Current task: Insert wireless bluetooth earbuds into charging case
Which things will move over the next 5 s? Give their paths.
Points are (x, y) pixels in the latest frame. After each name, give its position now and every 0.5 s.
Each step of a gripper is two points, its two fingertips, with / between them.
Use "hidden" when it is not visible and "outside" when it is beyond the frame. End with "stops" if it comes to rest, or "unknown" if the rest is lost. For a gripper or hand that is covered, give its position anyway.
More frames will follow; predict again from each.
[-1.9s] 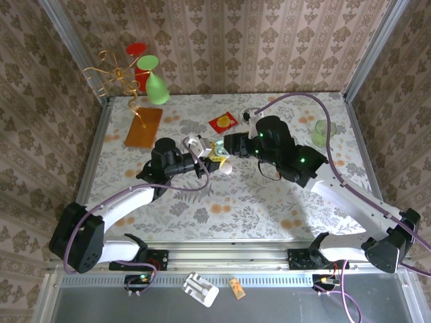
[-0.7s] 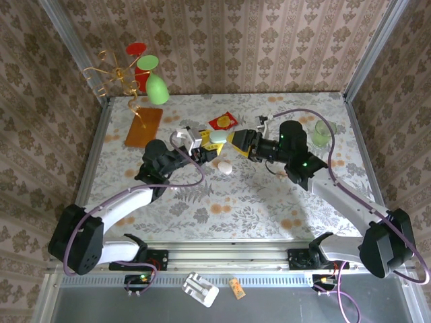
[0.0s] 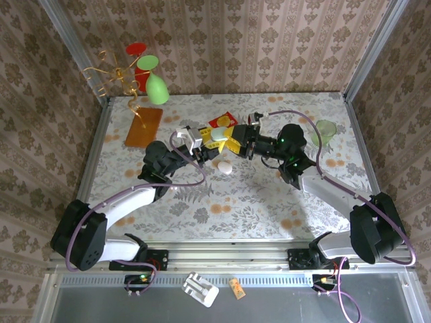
mint green charging case: (220, 134) (220, 134) (224, 135) (236, 136) (233, 141) (232, 144) (233, 145) (233, 145) hidden hidden hidden
robot's left gripper: (219, 132)/(224, 140) (219, 132)/(224, 140) (215, 133)/(226, 153) (202, 146)/(217, 167) (200, 149)/(215, 170) (198, 150)/(214, 170) (193, 150)/(210, 167) (190, 150)/(207, 168) (189, 151)/(207, 168) (191, 152)/(208, 169) (193, 153)/(209, 170)
robot's right gripper: (224, 133)/(223, 139) (224, 135)/(223, 138) (229, 135)/(229, 138) (240, 138)/(241, 141) (235, 139)/(237, 142) (234, 140)/(240, 145) (235, 145)/(248, 146) (224, 168)/(238, 161) (219, 166)/(231, 158) (227, 160)/(240, 155) (229, 160)/(245, 161)

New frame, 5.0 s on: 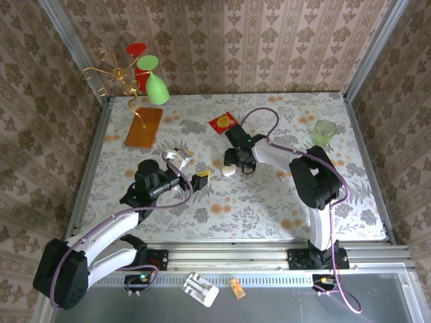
pale pink charging case: (229, 170) (228, 171) (229, 172) (230, 172) (230, 174) (231, 172) (232, 165) (231, 159) (230, 146) (227, 143) (224, 141)
robot's left gripper: (193, 153)/(209, 170) (193, 153)/(210, 170) (210, 155)/(222, 175) (228, 159)/(231, 177) (229, 171)/(230, 181) (228, 170)/(229, 177) (233, 161)/(234, 170) (233, 158)/(235, 169) (224, 143)/(231, 161) (223, 133)/(228, 148) (225, 138)/(228, 149)
robot's right gripper: (229, 160)/(245, 161) (227, 162)/(240, 166) (249, 156)/(264, 163) (264, 162)/(279, 169) (265, 162)/(279, 169) (257, 158)/(269, 164) (241, 160)/(247, 166) (235, 160)/(236, 163) (233, 144)/(233, 147) (229, 143)/(228, 147) (228, 140)/(226, 143)

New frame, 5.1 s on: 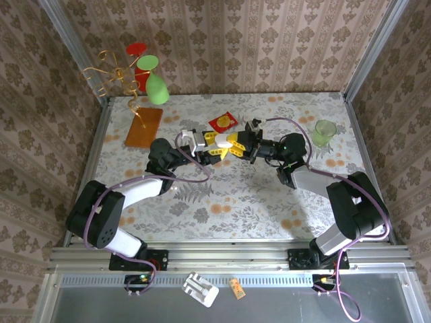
pale pink charging case: (224, 141) (224, 140) (224, 139) (224, 140) (224, 142) (226, 149) (230, 155) (228, 157) (227, 155) stops
robot's left gripper: (225, 138)/(228, 149) (226, 136)/(229, 147) (226, 136)/(229, 147) (226, 138)/(229, 147) (226, 140)/(228, 148) (228, 148)/(230, 157) (232, 155)/(233, 164) (230, 156)/(232, 164) (229, 158)/(231, 168) (226, 152)/(228, 161) (225, 153)/(226, 162)
robot's right gripper: (228, 140)/(226, 143) (228, 140)/(226, 143) (227, 139)/(226, 143) (228, 139)/(226, 143) (231, 137)/(229, 145) (230, 157)/(237, 146) (227, 163)/(235, 148) (230, 152)/(239, 139) (234, 144)/(245, 132) (236, 146)/(246, 132) (225, 161)/(231, 142)

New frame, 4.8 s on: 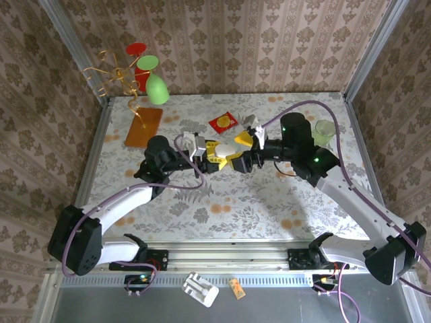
pale pink charging case: (225, 151) (224, 157) (224, 162) (226, 160) (229, 161) (228, 161) (227, 162) (227, 161) (227, 160) (227, 159) (226, 156)
robot's left gripper: (226, 150)/(227, 158) (225, 158)/(226, 167) (227, 162)/(228, 171) (228, 161)/(228, 170) (229, 160)/(229, 172) (230, 159)/(230, 172) (230, 160)/(230, 173) (230, 157)/(230, 174) (230, 161)/(230, 171) (230, 161)/(230, 170) (227, 157)/(228, 165)
robot's right gripper: (227, 157)/(235, 139) (225, 161)/(230, 142) (227, 154)/(231, 141) (229, 153)/(229, 152) (232, 152)/(233, 151) (231, 154)/(231, 152) (230, 154)/(230, 153) (230, 152)/(230, 151) (230, 152)/(231, 151) (228, 156)/(232, 146) (241, 151)/(251, 133)

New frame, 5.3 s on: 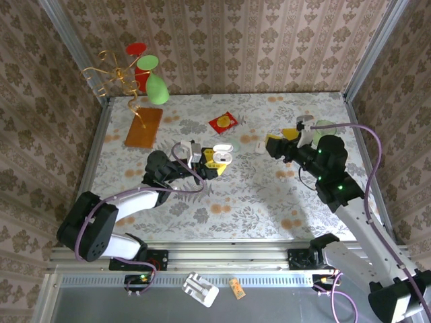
robot's right gripper: (268, 134)/(283, 129) (277, 156)/(291, 160) (276, 168)/(290, 173) (271, 171)/(283, 176) (263, 172)/(274, 175) (256, 171)/(268, 173) (253, 165)/(264, 166) (256, 177)/(266, 177) (260, 181)/(270, 182) (259, 168)/(269, 172) (254, 165)/(262, 168)

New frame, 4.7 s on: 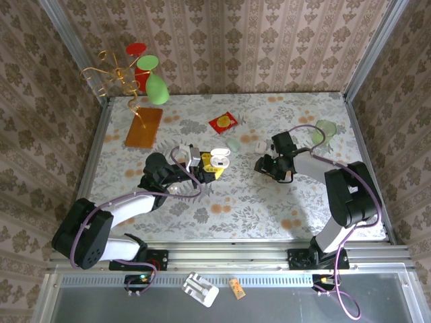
pale pink charging case: (220, 159) (218, 159) (214, 159) (211, 161) stops
pale pink earbud: (263, 176) (263, 176) hidden hidden hidden hidden hidden hidden (248, 166) (231, 161) (216, 162)
robot's left gripper: (221, 160)/(223, 168) (220, 160)/(221, 168) (218, 161)/(219, 169) (212, 162)/(214, 171) (211, 164)/(213, 173) (211, 164)/(213, 173) (211, 164)/(213, 173) (211, 164)/(213, 173) (212, 165)/(215, 173) stops
robot's right gripper: (257, 168)/(265, 172) (253, 164)/(261, 167) (257, 168)/(265, 167) (256, 171)/(263, 168) (255, 172)/(261, 169) (256, 173)/(262, 170) (258, 172)/(261, 170) (256, 165)/(260, 164) (246, 161)/(249, 162) (235, 156)/(238, 156) (217, 157)/(219, 156)

